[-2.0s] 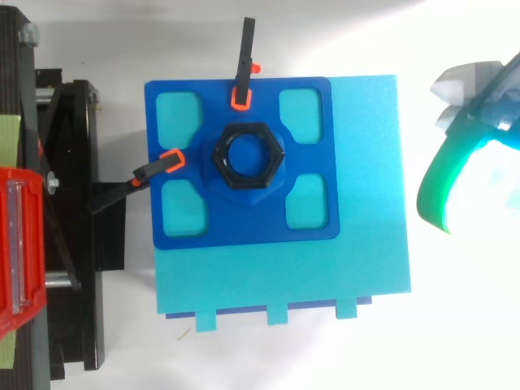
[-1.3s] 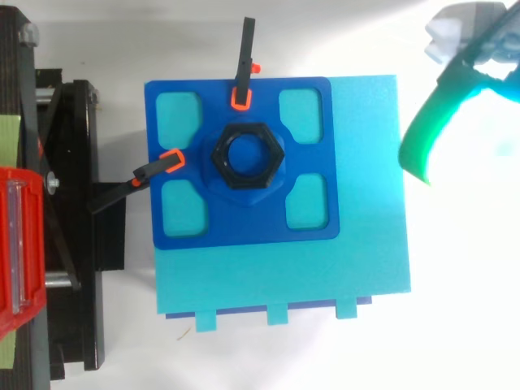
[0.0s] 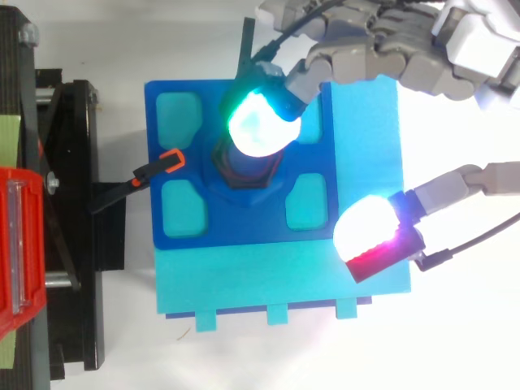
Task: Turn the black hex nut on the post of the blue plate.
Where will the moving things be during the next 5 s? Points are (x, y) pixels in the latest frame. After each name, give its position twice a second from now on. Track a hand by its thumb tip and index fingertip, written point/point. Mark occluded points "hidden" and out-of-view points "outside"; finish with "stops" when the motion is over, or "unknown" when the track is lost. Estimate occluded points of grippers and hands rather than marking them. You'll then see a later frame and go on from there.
five-fingered robot hand: (338, 247)/(236, 145) (317, 238)/(221, 134) (287, 237)/(193, 135) (250, 243)/(157, 144) (247, 258)/(148, 179) (249, 270)/(144, 205) (241, 277)/(142, 207) (235, 263)/(141, 201) (233, 254)/(144, 188) (232, 244)/(147, 176) (234, 240)/(150, 170)

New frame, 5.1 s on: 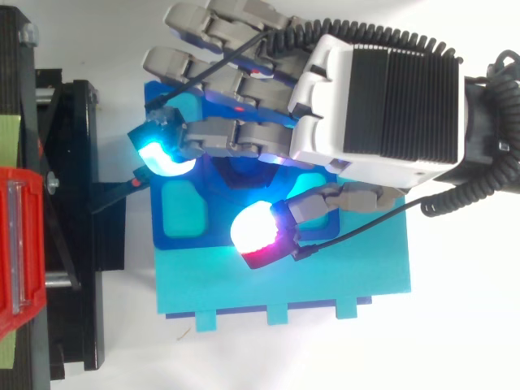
five-fingered robot hand: (234, 240)/(151, 169) (235, 228)/(153, 166) (238, 223)/(160, 158) (242, 220)/(166, 152) (246, 218)/(171, 148) (251, 217)/(177, 144) (253, 216)/(179, 141) (253, 216)/(179, 140) (253, 216)/(178, 139) (253, 218)/(178, 141) (257, 226)/(180, 150)

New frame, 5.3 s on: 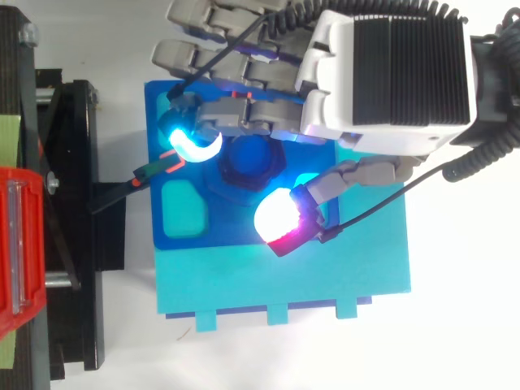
five-fingered robot hand: (259, 231)/(182, 157) (263, 225)/(185, 151) (267, 217)/(192, 139) (274, 214)/(199, 133) (284, 221)/(206, 134) (299, 221)/(219, 131) (324, 213)/(247, 122) (325, 220)/(251, 126) (330, 233)/(257, 133) (338, 237)/(266, 135) (348, 239)/(280, 143)

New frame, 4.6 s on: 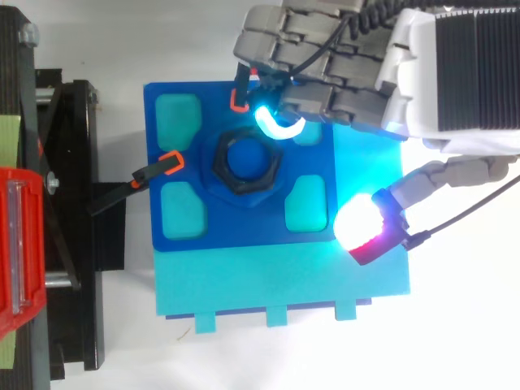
five-fingered robot hand: (340, 237)/(267, 135) (349, 239)/(282, 144) (357, 248)/(288, 153) (348, 252)/(257, 175) (339, 256)/(225, 197) (313, 253)/(193, 208) (275, 245)/(161, 210) (268, 223)/(161, 187) (273, 213)/(166, 177) (275, 209)/(169, 171) (277, 204)/(173, 166)

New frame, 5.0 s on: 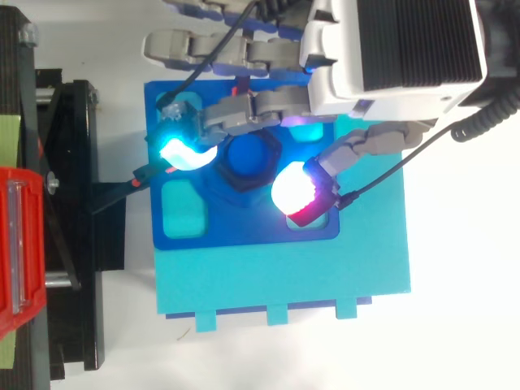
five-fingered robot hand: (277, 204)/(173, 166) (277, 202)/(176, 148) (281, 204)/(184, 146) (286, 206)/(188, 147) (292, 205)/(191, 144) (301, 195)/(201, 133) (313, 182)/(217, 123) (326, 176)/(230, 118) (337, 176)/(240, 118) (350, 181)/(253, 124) (363, 195)/(267, 134)

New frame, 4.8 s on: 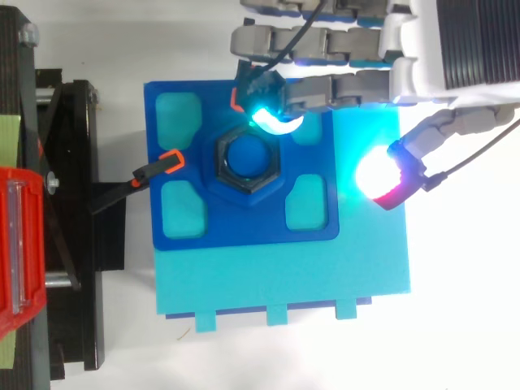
five-fingered robot hand: (362, 187)/(265, 130) (365, 208)/(270, 139) (366, 227)/(274, 149) (374, 220)/(284, 152) (377, 219)/(282, 147) (328, 222)/(219, 181) (293, 216)/(186, 187) (282, 208)/(177, 183) (278, 202)/(176, 175) (276, 198)/(176, 168) (283, 190)/(184, 160)

